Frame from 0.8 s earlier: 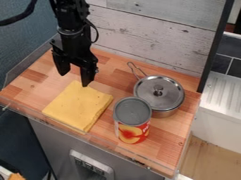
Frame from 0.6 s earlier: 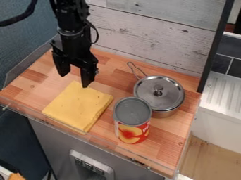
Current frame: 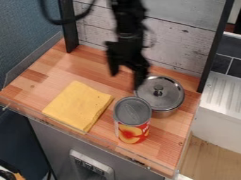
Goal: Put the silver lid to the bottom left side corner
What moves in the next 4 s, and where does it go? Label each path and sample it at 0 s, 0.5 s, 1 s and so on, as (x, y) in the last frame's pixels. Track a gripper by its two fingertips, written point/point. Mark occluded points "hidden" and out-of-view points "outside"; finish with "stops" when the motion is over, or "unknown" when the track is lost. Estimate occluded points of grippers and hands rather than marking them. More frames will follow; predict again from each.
silver lid: (159, 92) (159, 92) (159, 92) (156, 89) (145, 74) (101, 72) (53, 79) (34, 88) (29, 90)
silver pan with wire handle: (158, 95) (158, 95) (158, 95) (157, 95) (154, 95) stops
black robot gripper: (114, 74)/(137, 88) (143, 86)/(163, 97) (152, 92)/(168, 98) (153, 88)/(160, 92) (142, 72)/(149, 76) (98, 69)/(106, 72) (50, 76)/(57, 80) (30, 85)/(37, 88) (25, 86)/(32, 90)

